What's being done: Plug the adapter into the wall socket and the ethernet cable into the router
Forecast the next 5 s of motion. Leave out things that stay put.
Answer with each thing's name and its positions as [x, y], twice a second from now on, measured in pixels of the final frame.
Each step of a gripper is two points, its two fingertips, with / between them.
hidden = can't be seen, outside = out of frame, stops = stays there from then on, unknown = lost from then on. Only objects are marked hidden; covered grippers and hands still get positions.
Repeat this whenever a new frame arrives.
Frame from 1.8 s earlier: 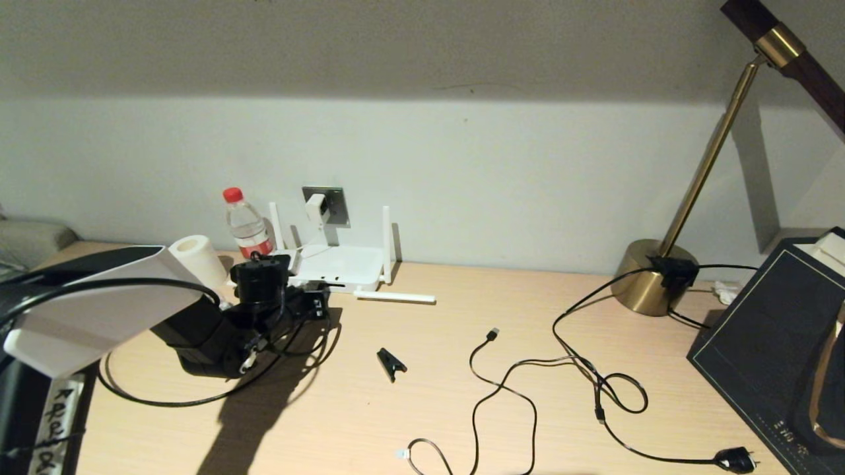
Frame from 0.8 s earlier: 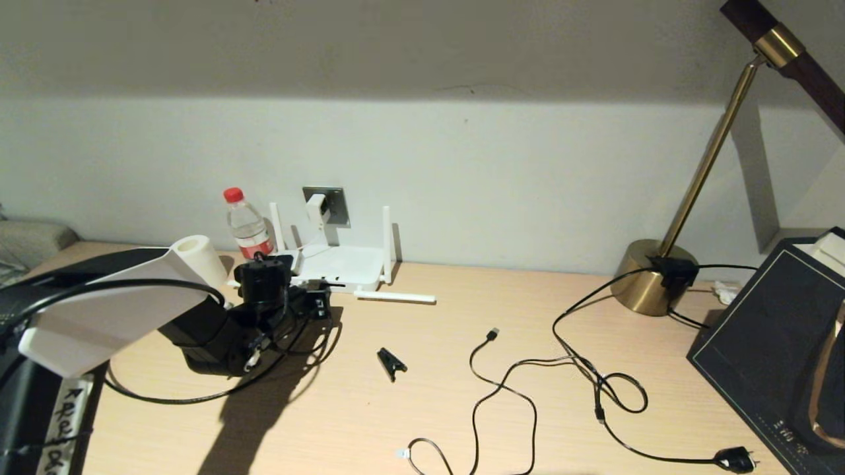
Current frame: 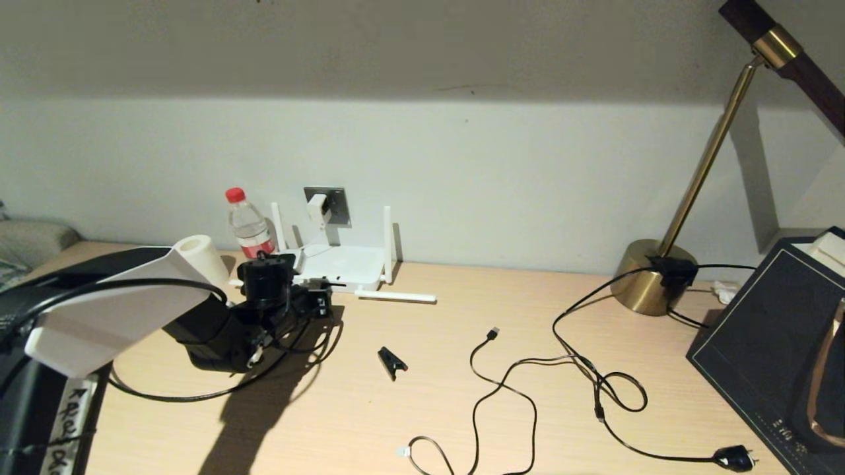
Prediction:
robot's left gripper: [319, 290]/[321, 290] [320, 288]/[322, 288] [319, 287]/[321, 287] [318, 287]/[320, 287] [318, 286]/[320, 286] [318, 285]/[320, 285] [318, 284]/[320, 284] [308, 281]/[331, 282] [300, 286]/[337, 286] [295, 271]/[342, 273] [237, 205]/[274, 205]

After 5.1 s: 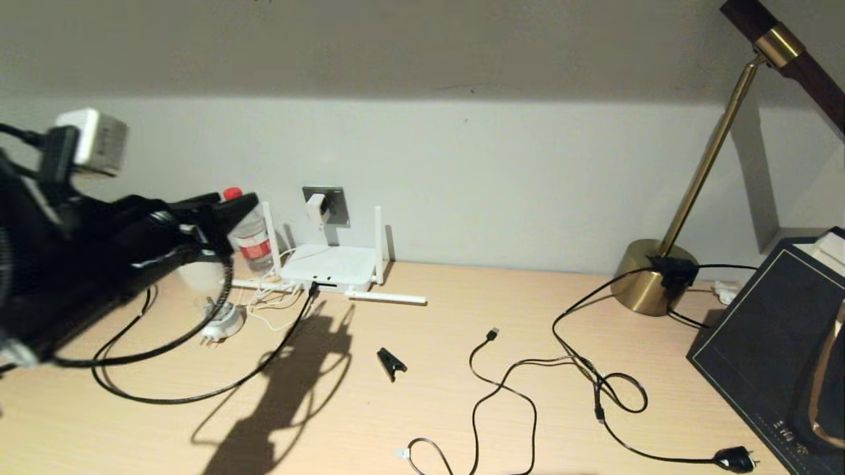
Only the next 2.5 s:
robot's left gripper: [213, 195]/[248, 195] outside outside outside stops

